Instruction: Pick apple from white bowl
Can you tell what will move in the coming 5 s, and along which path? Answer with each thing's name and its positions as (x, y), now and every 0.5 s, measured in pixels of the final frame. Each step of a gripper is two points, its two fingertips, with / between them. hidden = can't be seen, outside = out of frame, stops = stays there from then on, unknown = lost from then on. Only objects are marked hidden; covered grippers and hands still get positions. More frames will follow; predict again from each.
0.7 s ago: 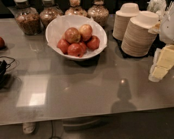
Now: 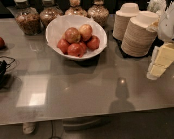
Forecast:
robot gripper: (151, 77)/(147, 29) (143, 72)/(138, 24) (134, 67)/(128, 19) (124, 63)/(121, 16) (113, 57)/(111, 14) (105, 52)/(104, 14) (102, 51)/(101, 14) (100, 50)/(99, 13) (95, 45)/(95, 13) (90, 41)/(90, 13) (88, 41)/(88, 14)

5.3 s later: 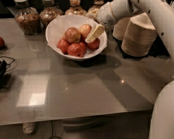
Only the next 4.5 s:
yellow-red apple: (86, 32) (86, 32) (86, 32) (86, 32) (86, 32) (85, 31) (84, 28) (82, 25) (80, 22) (84, 28)
red-green apple: (73, 36) (73, 36) (73, 36) (73, 36) (73, 36) (72, 36) (71, 35) (70, 35) (68, 36) (64, 41)
robot gripper: (88, 41)/(86, 15) (87, 42)/(85, 19) (85, 42)/(84, 22) (84, 41)/(82, 24) (83, 40)/(82, 25) (83, 39)/(82, 24) (82, 37)/(80, 20) (81, 35)/(79, 16) (79, 33)/(77, 13) (82, 39)/(80, 18)

